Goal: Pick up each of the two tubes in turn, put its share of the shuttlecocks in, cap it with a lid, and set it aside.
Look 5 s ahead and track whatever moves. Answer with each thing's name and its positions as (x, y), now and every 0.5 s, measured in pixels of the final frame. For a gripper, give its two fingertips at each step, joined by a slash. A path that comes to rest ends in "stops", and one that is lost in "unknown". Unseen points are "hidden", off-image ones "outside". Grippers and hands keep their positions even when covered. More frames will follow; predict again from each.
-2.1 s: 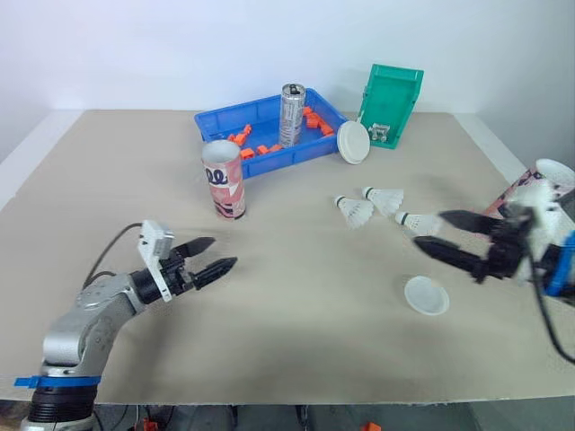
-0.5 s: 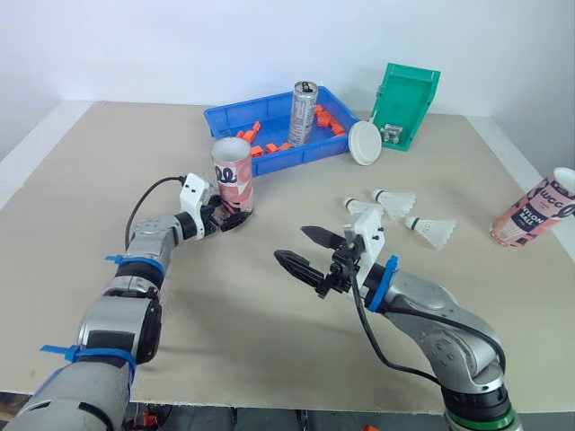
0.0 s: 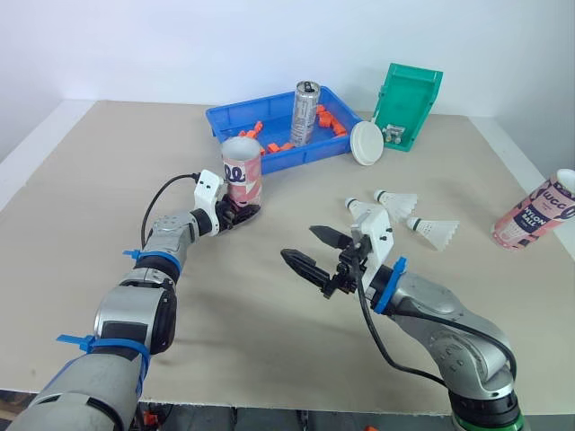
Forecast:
pink shuttlecock tube: (243, 176) (242, 182) (223, 229) (211, 246) (215, 247) (219, 248) (222, 249) stops
white shuttlecock: (365, 211) (365, 211) (365, 211) (351, 207) (285, 222) (235, 240) (221, 254) stops
white shuttlecock: (435, 231) (435, 231) (435, 231) (427, 228) hidden hidden hidden hidden (448, 237) (447, 236) (425, 192)
white shuttlecock: (396, 203) (396, 203) (396, 203) (387, 200) (391, 202) (394, 204) hidden hidden (409, 209) stops
translucent white round lid: hidden hidden (435, 304) (429, 301) (432, 303) (436, 306) (442, 309) (446, 311) stops
left gripper: (237, 193)/(261, 207) (234, 199)/(258, 215) (210, 232)/(220, 262) (198, 244)/(204, 280) (203, 245)/(207, 281) (207, 246)/(210, 281) (209, 248)/(213, 283) (212, 250)/(216, 285) stops
right gripper: (309, 227)/(280, 251) (354, 222)/(321, 238) (364, 219)/(332, 233) (354, 210)/(341, 214) (292, 225)/(285, 234) (258, 225)/(256, 244) (296, 216)/(293, 243) (382, 230)/(372, 247) (468, 243)/(450, 251) (453, 241)/(439, 246) (428, 203)/(418, 208)

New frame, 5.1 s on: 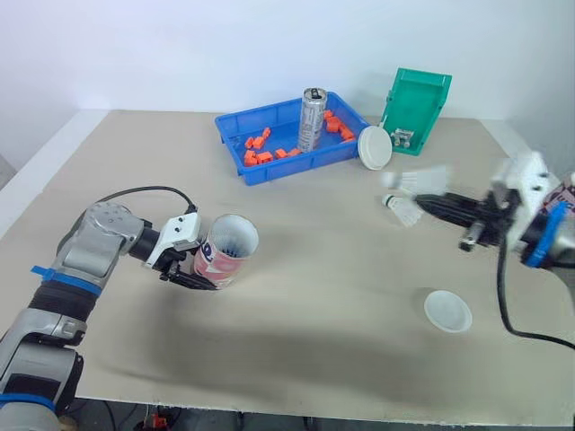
pink shuttlecock tube: (225, 252) (225, 252) (226, 252) (227, 252) (226, 252) (226, 252) (226, 252) (228, 252) (230, 251) (234, 251) (237, 248)
white shuttlecock: (420, 181) (356, 204) (293, 226) (229, 248) (228, 248) (227, 248) (227, 248) (229, 248) (232, 247) hidden hidden
white shuttlecock: (404, 208) hidden hidden hidden (412, 210) (411, 209) (377, 178) (306, 189) (251, 216) (239, 239) (243, 236)
translucent white round lid: (447, 312) (450, 315) (453, 318) (456, 321) (454, 318) (453, 317) (452, 316) (454, 317) (457, 320) stops
left gripper: (213, 252)/(217, 288) (214, 252)/(219, 288) (215, 252)/(220, 288) (217, 252)/(222, 288) (215, 252)/(221, 289) (215, 252)/(220, 289) (215, 252)/(220, 289) (217, 252)/(222, 288) (220, 251)/(225, 287) (223, 251)/(226, 286) (226, 249)/(226, 283)
right gripper: (422, 194)/(413, 198) (398, 191)/(388, 202) (374, 189)/(364, 206) (350, 186)/(339, 209) (397, 213)/(382, 229) (411, 219)/(397, 226) (377, 189)/(367, 193) (312, 200)/(306, 207) (261, 222)/(260, 230) (256, 195)/(268, 235) (249, 233)/(252, 238)

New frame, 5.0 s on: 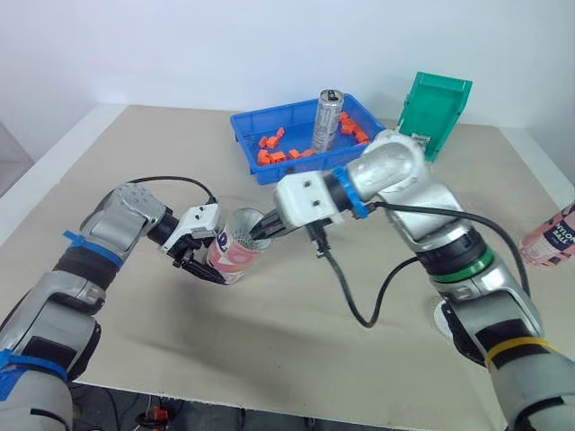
pink shuttlecock tube: (237, 248) (237, 248) (244, 250) (261, 255) (275, 262) (289, 268) (290, 268) (291, 268) (291, 267) (289, 266) (285, 266)
white shuttlecock: (243, 236) hidden (248, 239) (263, 245) (277, 251) (290, 257) (291, 256) (292, 256) (292, 256) (291, 255) hidden
translucent white round lid: (458, 321) hidden hidden (468, 326) (463, 321) (457, 317) (405, 284) (353, 252) (311, 231) (293, 232) (287, 242)
left gripper: (226, 249)/(226, 283) (226, 249)/(227, 284) (235, 251)/(239, 286) (256, 258)/(264, 292) (275, 265)/(283, 300) (293, 272)/(302, 307) (293, 272)/(301, 307) (293, 272)/(300, 307) (292, 272)/(298, 307) (290, 271)/(296, 306) (287, 270)/(292, 305)
right gripper: (249, 233)/(252, 238) (230, 237)/(234, 241) (272, 211)/(275, 222) (350, 208)/(353, 228) (400, 247)/(404, 272) (450, 286)/(455, 315) (396, 255)/(399, 275) (342, 224)/(344, 236) (296, 206)/(298, 213) (274, 211)/(277, 217) (268, 218)/(271, 224)

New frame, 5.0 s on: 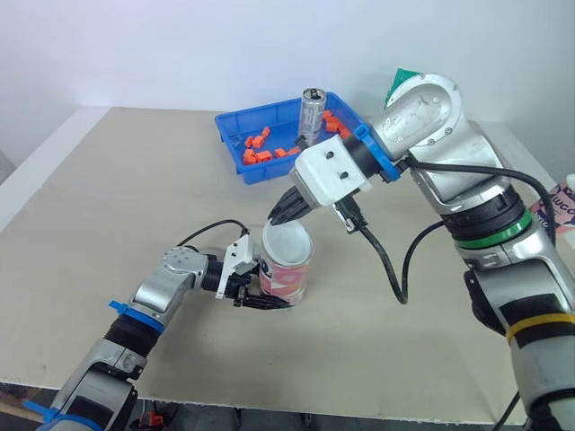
right gripper: (268, 218)/(271, 224) (272, 210)/(277, 215) (274, 211)/(279, 216) (276, 225)/(280, 231) (267, 217)/(271, 223) (271, 217)/(276, 223) (265, 215)/(270, 222) (272, 226)/(277, 232) (266, 223)/(277, 238) (259, 220)/(272, 240) (276, 227)/(280, 233)

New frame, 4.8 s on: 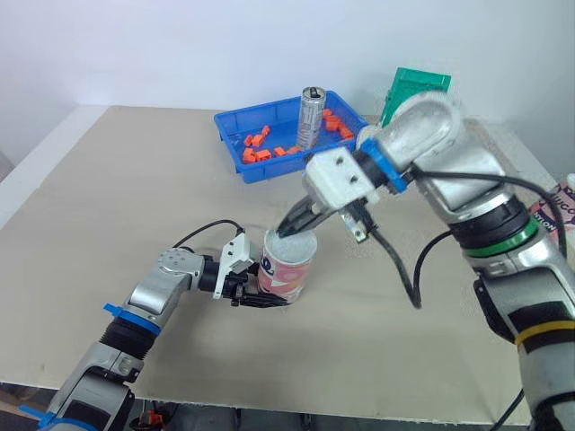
pink shuttlecock tube: (286, 265) (285, 265) (283, 261) (281, 264) (281, 265) (282, 265) (281, 265) (277, 265) (298, 240) (392, 200) (476, 198)
translucent white round lid: (290, 242) (289, 242) (286, 237) (284, 241) (284, 242) (285, 242) (283, 242) (276, 242) (302, 214) (409, 167) (502, 166)
left gripper: (284, 268)/(289, 303) (284, 268)/(289, 303) (282, 264)/(288, 302) (253, 263)/(257, 301) (239, 257)/(244, 297) (230, 250)/(238, 291) (227, 244)/(236, 287) (234, 240)/(242, 284) (252, 224)/(261, 268) (291, 201)/(302, 243) (319, 199)/(330, 237)
right gripper: (277, 232)/(280, 237) (274, 219)/(280, 228) (319, 208)/(328, 254) (328, 224)/(325, 270) (317, 236)/(312, 280) (304, 247)/(300, 289) (292, 254)/(288, 294) (284, 255)/(277, 293) (304, 239)/(291, 267) (397, 207)/(373, 218) (477, 204)/(446, 210)

